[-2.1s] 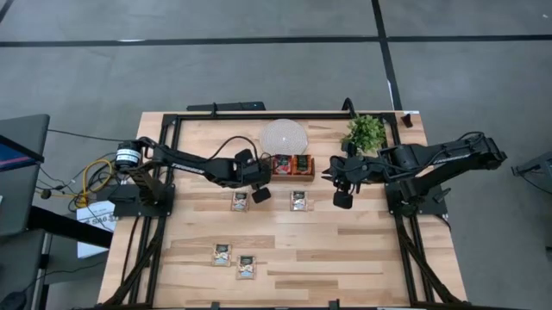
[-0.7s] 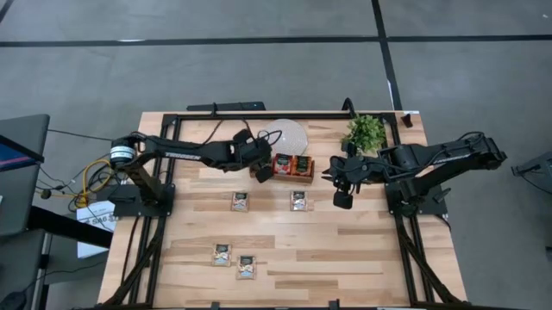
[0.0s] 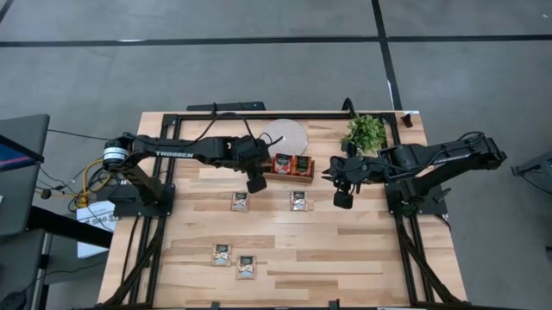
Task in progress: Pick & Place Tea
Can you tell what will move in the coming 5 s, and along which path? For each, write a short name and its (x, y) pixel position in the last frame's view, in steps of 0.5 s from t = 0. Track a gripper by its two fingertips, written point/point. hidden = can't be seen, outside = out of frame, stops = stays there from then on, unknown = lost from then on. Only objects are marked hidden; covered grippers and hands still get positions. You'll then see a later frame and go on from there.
robot's left gripper: (263, 164)/(265, 169) (264, 163)/(267, 173) (265, 161)/(267, 172) (265, 163)/(267, 174) (265, 164)/(266, 170) (267, 163)/(267, 164) (269, 155)/(269, 155) stops

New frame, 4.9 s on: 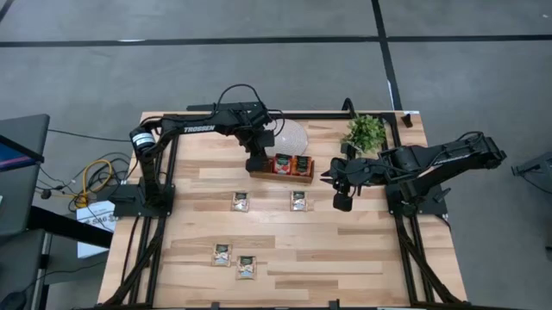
robot's left gripper: (268, 160)/(268, 160) (269, 158)/(269, 158) (265, 157)/(265, 157) (264, 158)/(264, 158) (266, 155)/(266, 155) (264, 153)/(264, 153) (267, 150)/(267, 150) (266, 148)/(266, 152) (257, 143)/(258, 146) (242, 190)/(242, 193) (237, 193)/(238, 198)

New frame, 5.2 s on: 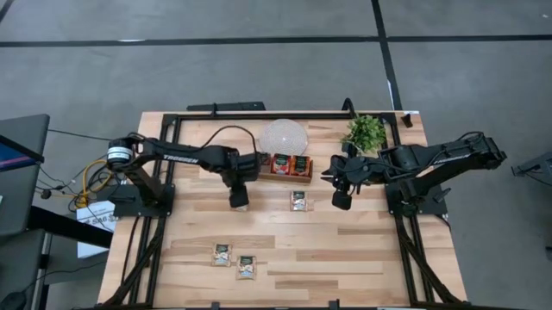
robot's left gripper: (242, 188)/(243, 193) (239, 184)/(240, 189) (244, 190)/(245, 195) (243, 194)/(244, 199) (242, 191)/(243, 196) (240, 195)/(241, 200) (238, 198)/(238, 199) (232, 191)/(232, 191) (262, 160)/(262, 160) stops

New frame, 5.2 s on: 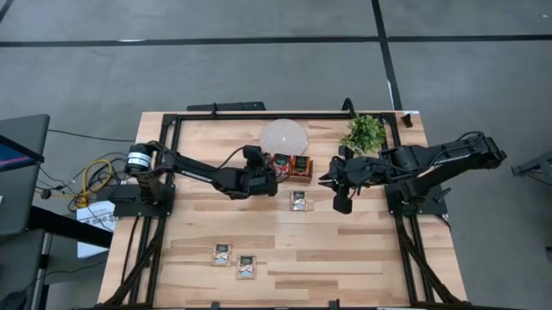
robot's left gripper: (264, 158)/(264, 158) (264, 157)/(264, 157) (265, 159)/(265, 159) (265, 159)/(265, 161) (258, 143)/(259, 148) (245, 153)/(247, 159) (221, 227)/(222, 232) (221, 245)/(222, 251) (225, 241)/(226, 247) (224, 244)/(224, 249) (220, 246)/(221, 251)

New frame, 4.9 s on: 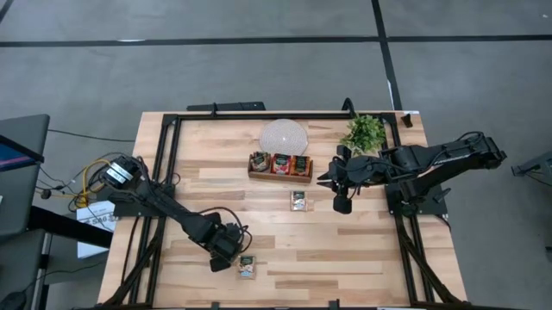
robot's left gripper: (220, 245)/(222, 250) (221, 246)/(221, 246) (229, 207)/(229, 207) (248, 163)/(248, 163) (256, 153)/(256, 153) (259, 156)/(259, 156) (260, 157)/(260, 157) (263, 158)/(263, 158) stops

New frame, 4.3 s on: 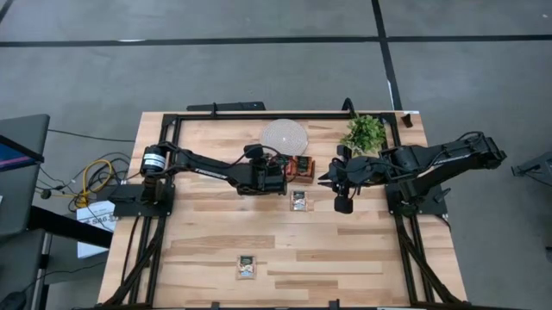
robot's left gripper: (263, 160)/(263, 160) (264, 160)/(264, 160) (263, 155)/(264, 159) (243, 154)/(245, 159) (248, 216)/(249, 223) (251, 249)/(252, 256) (244, 250)/(246, 256) (245, 253)/(247, 259) (242, 254)/(244, 260) (238, 242)/(240, 248) (238, 241)/(240, 247)
robot's right gripper: (318, 184)/(319, 180) (318, 184)/(318, 180) (318, 184)/(318, 180) (318, 184)/(318, 180) (318, 184)/(319, 180) (321, 189)/(321, 186) (323, 196)/(322, 192) stops

